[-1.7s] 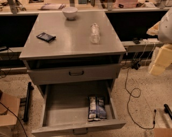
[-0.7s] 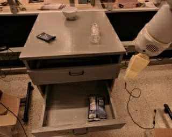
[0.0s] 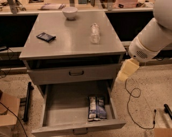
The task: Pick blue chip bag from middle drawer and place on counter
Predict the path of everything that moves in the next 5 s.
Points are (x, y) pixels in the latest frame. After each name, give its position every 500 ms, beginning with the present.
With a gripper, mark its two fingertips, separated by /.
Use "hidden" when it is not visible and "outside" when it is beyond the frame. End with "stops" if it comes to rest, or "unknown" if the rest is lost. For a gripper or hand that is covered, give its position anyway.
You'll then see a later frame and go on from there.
robot gripper with yellow fingers: (118, 82)/(130, 51) (106, 85)/(119, 60) (95, 89)/(109, 68) (87, 93)/(104, 77) (82, 97)/(100, 85) (82, 98)/(100, 87) (82, 100)/(100, 92) (81, 102)/(101, 97) (81, 106)/(102, 101) (84, 107)/(106, 105) (86, 109)/(109, 108)

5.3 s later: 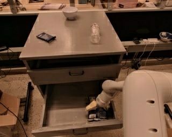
blue chip bag: (97, 108) (97, 108) (97, 108) (96, 107) (96, 105) (102, 100) (111, 90) (114, 71) (113, 50) (112, 41) (112, 37)
robot gripper with yellow fingers: (87, 109)/(108, 109) (90, 111)/(106, 110) (91, 111)/(104, 110) (93, 110)/(102, 108) (94, 108)/(99, 107) (100, 104)/(105, 102) (110, 96)/(113, 93) (115, 78)/(118, 74) (115, 58)/(117, 54) (115, 49)/(116, 46) (114, 46)/(116, 43)

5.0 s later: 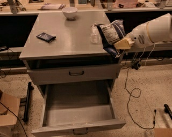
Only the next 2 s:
blue chip bag: (112, 37) (95, 33) (79, 29) (73, 32) (67, 35)
robot gripper with yellow fingers: (114, 46)/(116, 43) (99, 41)/(101, 38) (84, 36)/(87, 33) (76, 37)/(79, 34) (68, 37)/(72, 34)

